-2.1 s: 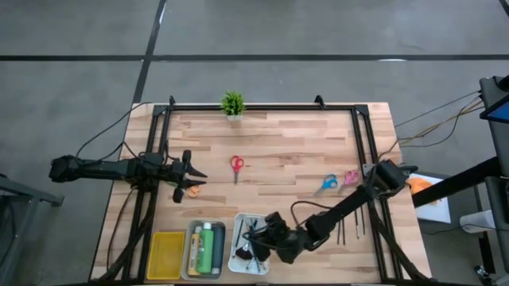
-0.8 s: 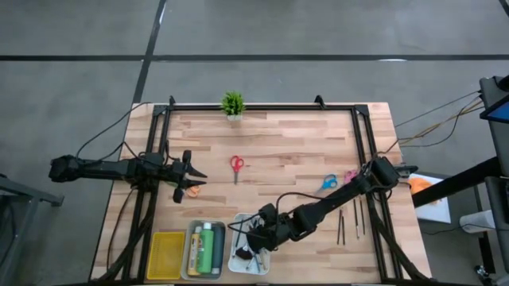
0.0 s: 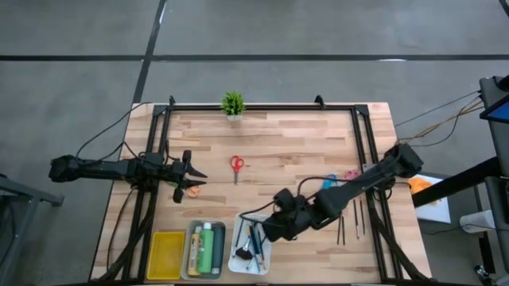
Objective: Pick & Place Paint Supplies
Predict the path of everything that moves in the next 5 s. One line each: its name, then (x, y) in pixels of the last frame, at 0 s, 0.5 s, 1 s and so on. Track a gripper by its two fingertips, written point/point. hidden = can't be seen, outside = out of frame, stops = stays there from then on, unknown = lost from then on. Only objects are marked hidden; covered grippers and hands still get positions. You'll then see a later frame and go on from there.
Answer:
thin dark paintbrush: (339, 227) hidden hidden hidden hidden hidden hidden hidden hidden (271, 222) (252, 237)
robot's right gripper: (269, 220)/(272, 218) (313, 217)/(317, 215) (330, 225)/(334, 224) (332, 230)/(336, 230) (336, 228)/(341, 227) (336, 228)/(340, 228) (339, 228)/(339, 228) (328, 220)/(328, 220) (302, 214)/(302, 214) (272, 229)/(272, 229) (257, 246)/(257, 246)

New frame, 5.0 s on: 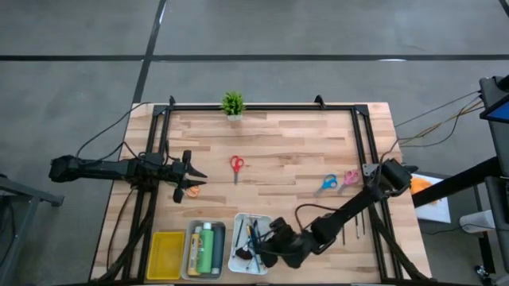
robot's right gripper: (257, 246)/(257, 246) (261, 247)/(261, 247) (258, 245)/(261, 243) (255, 243)/(258, 240) (279, 227)/(282, 224) (323, 223)/(327, 220) (334, 224)/(339, 223) (341, 222)/(346, 221) (342, 220)/(347, 220) (340, 222)/(344, 221) (342, 221)/(342, 221)

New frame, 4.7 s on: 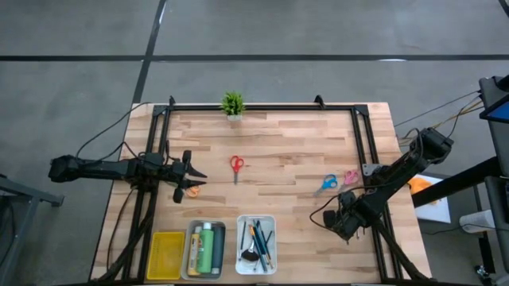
thin dark paintbrush: (345, 227) hidden hidden (289, 228) (265, 234) (257, 241) stops
robot's right gripper: (342, 221)/(343, 221) (337, 220)/(337, 220) (311, 213)/(312, 213) (288, 223)/(288, 222) (264, 236)/(264, 235) (259, 239)/(259, 239) (255, 239)/(258, 237) (265, 227)/(268, 223) (315, 212)/(320, 210) (345, 217)/(350, 216) (356, 216)/(360, 215)

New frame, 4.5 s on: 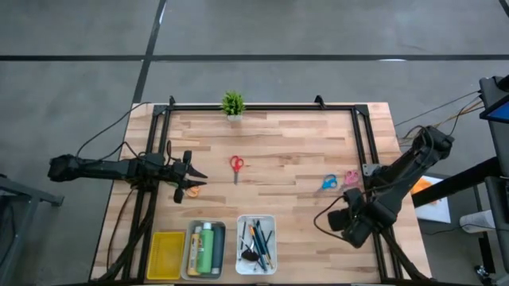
dark paintbrush with silver ferrule: hidden hidden hidden hidden hidden hidden (303, 216) (287, 225) (271, 235) (258, 242) (258, 242)
robot's right gripper: (345, 217)/(350, 216) (356, 216)/(360, 215) (353, 219)/(358, 218) (354, 219)/(356, 218) (353, 219)/(354, 219) (330, 215)/(331, 215) (301, 215)/(301, 215) (271, 230)/(271, 229) (263, 241)/(263, 240) (264, 239)/(265, 238) (262, 239)/(265, 236)

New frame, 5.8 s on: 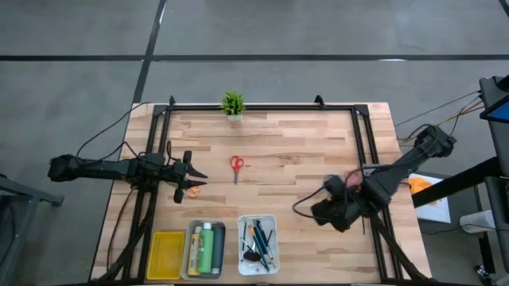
thin dark paintbrush: (363, 215) (363, 215) (363, 215) (363, 215) (363, 215) (363, 215) hidden (309, 209) (289, 218) (268, 231) (261, 240)
robot's right gripper: (319, 207)/(324, 205) (355, 214)/(360, 212) (362, 211)/(367, 210) (359, 212)/(364, 211) (358, 213)/(363, 211) (359, 213)/(360, 213) (356, 217)/(356, 217) (322, 208)/(322, 208) (291, 214)/(291, 214) (263, 238)/(263, 237) (261, 246)/(262, 246)

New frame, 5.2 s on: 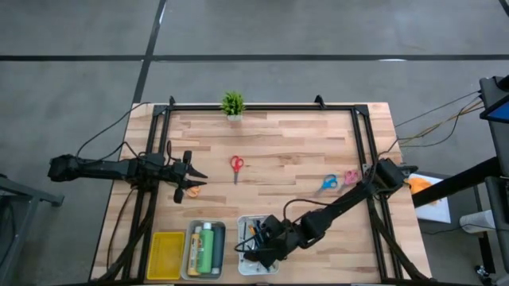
blue scissors: (327, 184) (327, 184) (327, 184) (327, 184) (327, 184) (327, 184) (327, 184) (327, 184) (327, 184) (313, 177) (299, 171)
robot's right gripper: (261, 247)/(261, 247) (260, 246)/(261, 244) (256, 244)/(258, 241) (266, 215)/(267, 210) (308, 179)/(311, 175) (324, 168)/(326, 164) (331, 173)/(332, 169) (331, 175)/(334, 172) (332, 177)/(335, 174) (331, 177)/(333, 176) (327, 175)/(327, 175)

